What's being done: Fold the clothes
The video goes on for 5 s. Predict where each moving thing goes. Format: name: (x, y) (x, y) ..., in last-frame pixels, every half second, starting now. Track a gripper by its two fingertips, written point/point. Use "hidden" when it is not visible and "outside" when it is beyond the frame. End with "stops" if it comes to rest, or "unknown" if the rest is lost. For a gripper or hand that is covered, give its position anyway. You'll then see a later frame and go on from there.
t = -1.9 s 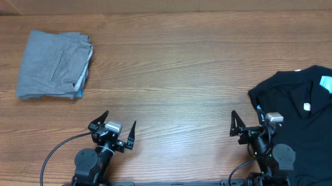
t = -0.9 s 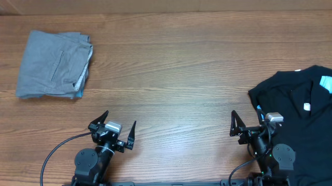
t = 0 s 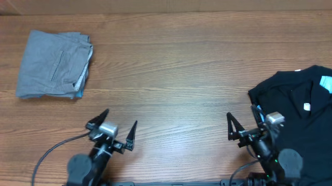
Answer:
black T-shirt: (301, 124) (301, 124) (301, 124) (301, 124) (301, 124) (304, 120) (304, 111) (274, 103) (227, 108) (214, 111) (214, 110)
robot's left gripper: (107, 109)/(135, 119) (99, 88)/(129, 96) (109, 82)/(137, 87) (109, 82)/(136, 87) (108, 81)/(136, 86) (108, 81)/(136, 86) (108, 82)/(135, 87) (106, 83)/(134, 88) (75, 67)/(109, 68) (80, 68)/(111, 69) (164, 67)/(165, 67)
robot's right gripper: (229, 114)/(253, 106) (233, 90)/(255, 93) (233, 78)/(256, 88) (259, 95)/(278, 109) (257, 99)/(271, 108) (271, 95)/(271, 95) (285, 62)/(286, 63) (241, 41)/(242, 41) (154, 67)/(161, 66) (203, 50)/(219, 53) (210, 65)/(225, 69)

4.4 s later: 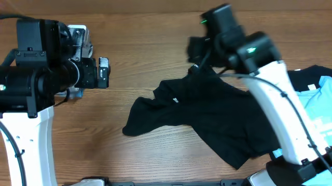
black T-shirt: (214, 112) (214, 110) (205, 107) (183, 99) (160, 92) (151, 89) (158, 87) (173, 84) (185, 81) stops
robot's left gripper: (74, 68)/(108, 69) (143, 67)/(152, 70) (188, 77)/(190, 78) (179, 76)/(179, 77) (103, 60)/(103, 60) (110, 39)/(116, 39) (100, 23)/(114, 26) (92, 25)/(111, 29) (93, 30)/(113, 33) (115, 66)/(124, 67) (144, 71)/(151, 75)
robot's right gripper: (189, 53)/(206, 54) (207, 62)/(222, 67) (216, 69)/(232, 75) (217, 69)/(232, 75) (215, 67)/(232, 73) (217, 67)/(233, 72) (217, 73)/(231, 78) (230, 69)/(230, 69) (251, 40)/(271, 52) (244, 51)/(262, 63) (234, 69)/(252, 82)

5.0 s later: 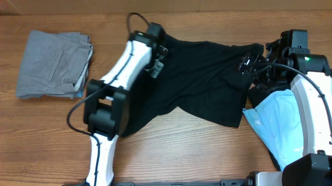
robot's left gripper: (144, 71)/(151, 75) (140, 78)/(141, 78) (138, 70)/(149, 78) (142, 78)/(145, 81) (136, 71)/(151, 85) (138, 81)/(138, 81) (127, 68)/(140, 76) (140, 76)/(149, 85) (136, 76)/(143, 83) (139, 67)/(149, 77) (140, 74)/(147, 80)
robot's right gripper: (234, 69)/(252, 82) (235, 70)/(255, 84) (236, 71)/(257, 84) (238, 72)/(259, 85) (238, 72)/(259, 86) (239, 74)/(261, 88) stops

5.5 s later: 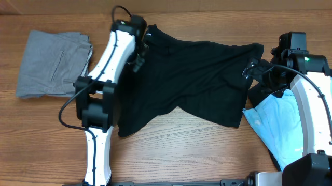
black T-shirt: (185, 81) (183, 80) (183, 80) (183, 82) (184, 84) (185, 84) (186, 84) (181, 86) (165, 94) (156, 98) (155, 98)
robot's left gripper: (126, 71)/(126, 71) (86, 71)/(95, 72) (92, 61)/(104, 62) (79, 58)/(96, 59) (97, 97)/(111, 97) (122, 127)/(129, 125) (135, 129)/(135, 129) (111, 126)/(111, 126) (84, 136)/(84, 136) (85, 138)/(88, 134) (73, 126)/(79, 120)
robot's right gripper: (242, 74)/(264, 88) (242, 82)/(261, 93) (231, 117)/(243, 127) (239, 137)/(239, 137) (260, 133)/(260, 134) (260, 131)/(261, 131) (260, 131)/(260, 131) (259, 133)/(259, 133) (256, 135)/(257, 136) (234, 117)/(242, 124) (229, 95)/(230, 95)

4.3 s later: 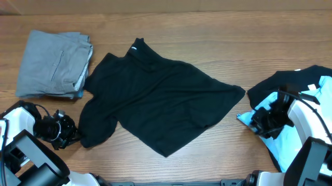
robot's left gripper: (85, 137)/(86, 135) (83, 136)/(87, 131) (71, 116)/(79, 109) (90, 105)/(101, 101) (90, 103)/(103, 99) stops
robot's right gripper: (248, 127)/(254, 132) (226, 102)/(228, 104) (228, 86)/(228, 86) (245, 60)/(248, 62) (233, 71)/(241, 76) (183, 126)/(195, 124) (178, 139)/(190, 134) (205, 143)/(205, 143) (219, 142)/(219, 142) (195, 128)/(195, 128) (230, 135)/(230, 135)

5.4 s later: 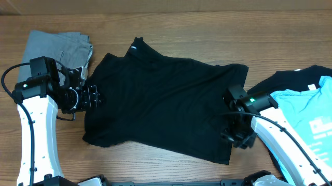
black T-shirt: (164, 104) (164, 104) (164, 104) (164, 104) (164, 104) (164, 104) (164, 104) (159, 97) (151, 89) (156, 90) (166, 93)
robot's left gripper: (88, 103)/(104, 99) (104, 99)/(116, 98) (111, 97)/(124, 98) (111, 98)/(124, 99) (109, 96)/(123, 98) (122, 76)/(130, 77) (137, 69)/(138, 69) (114, 60)/(117, 60) (104, 59)/(112, 59) (91, 33)/(105, 32) (93, 73)/(106, 71)
robot's right gripper: (226, 141)/(235, 145) (225, 90)/(230, 94) (230, 102)/(236, 107) (228, 106)/(228, 106) (238, 98)/(248, 106) (232, 85)/(239, 91) (221, 87)/(227, 92) (218, 86)/(226, 91) (219, 92)/(222, 93) (217, 113)/(217, 113) (239, 119)/(240, 119)

